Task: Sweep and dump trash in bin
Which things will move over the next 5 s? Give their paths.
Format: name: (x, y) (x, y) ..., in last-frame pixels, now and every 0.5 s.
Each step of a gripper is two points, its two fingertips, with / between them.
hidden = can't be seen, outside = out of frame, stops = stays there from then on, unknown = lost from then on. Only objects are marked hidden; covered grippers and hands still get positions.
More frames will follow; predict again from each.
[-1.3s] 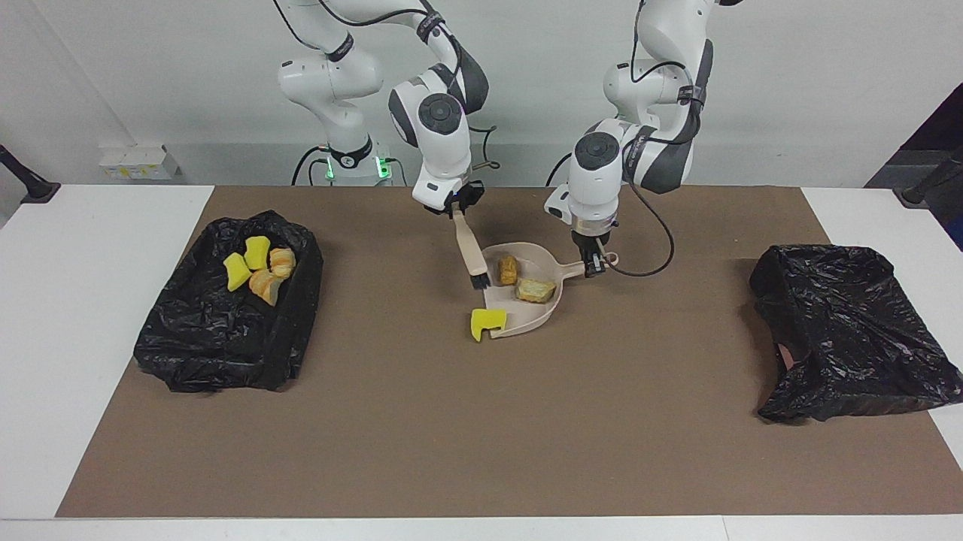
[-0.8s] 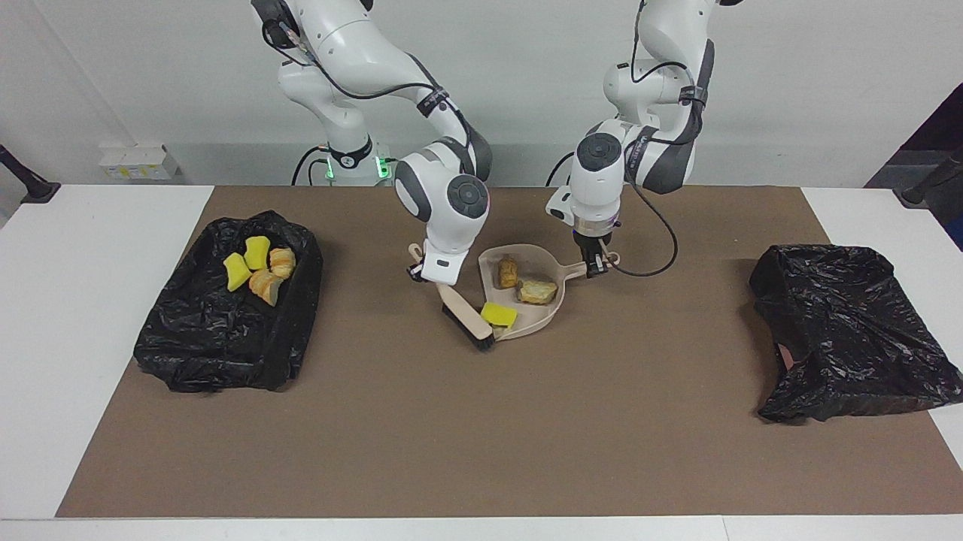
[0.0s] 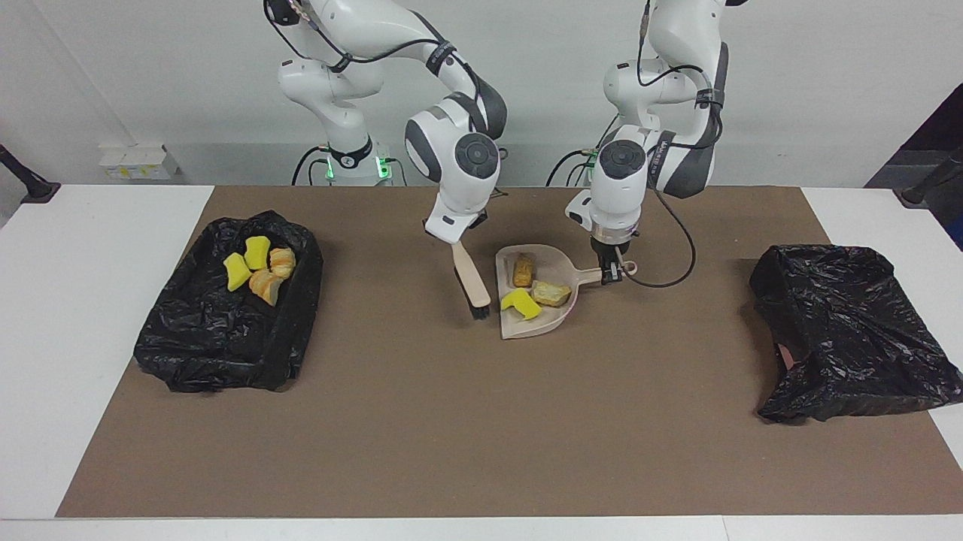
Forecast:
beige hand brush with black bristles: (469, 275) (477, 232) (520, 230) stops
beige dustpan: (545, 290) (570, 293) (676, 267) (780, 264) (860, 270) (899, 279) (919, 276) (934, 269) (903, 267) (714, 336) (640, 370)
yellow sponge piece: (521, 304) (546, 308) (652, 279) (765, 275) (846, 283) (877, 296) (881, 300) (868, 316) stops
brown bread roll: (522, 270) (547, 273) (648, 244) (748, 241) (822, 248) (855, 258) (861, 260) (809, 265) stops
pale bread wedge: (551, 293) (576, 299) (685, 273) (792, 266) (873, 269) (907, 277) (905, 277) (822, 289) (805, 299) stops
robot's left gripper: (604, 273)/(607, 284) (641, 278)/(644, 290) (746, 254)/(752, 265) (857, 238)/(868, 249) (961, 231)/outside outside outside outside (909, 225)/(925, 236) (761, 262)/(778, 270) (632, 300)/(647, 303)
robot's right gripper: (443, 235)/(454, 232) (476, 188)/(487, 188) (509, 196)/(519, 195) (510, 203)/(521, 202) (512, 207)/(525, 207) (504, 220)/(540, 217) (416, 269)/(459, 265) (308, 268)/(357, 266) (224, 216)/(276, 215) (217, 209)/(269, 208) (215, 205)/(268, 204)

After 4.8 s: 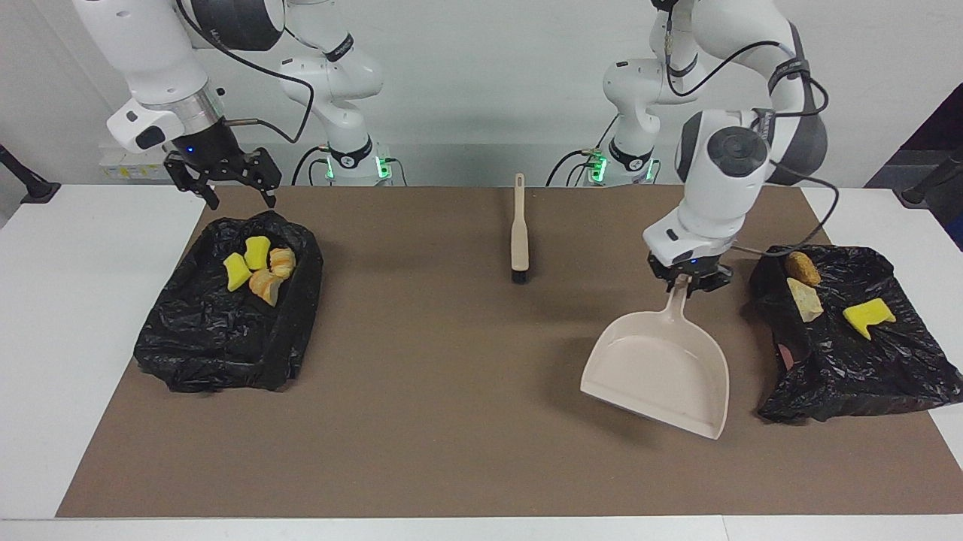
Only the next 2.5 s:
beige dustpan: (658, 365) (604, 379) (549, 380) (529, 378) stops
robot's left gripper: (673, 288)/(689, 293) (571, 315)/(586, 315) (523, 316)/(537, 316) (509, 316)/(535, 316) (534, 297)/(579, 293) (643, 237)/(696, 234)
robot's right gripper: (218, 206)/(271, 205) (197, 179)/(253, 180) (196, 161)/(252, 162) stops

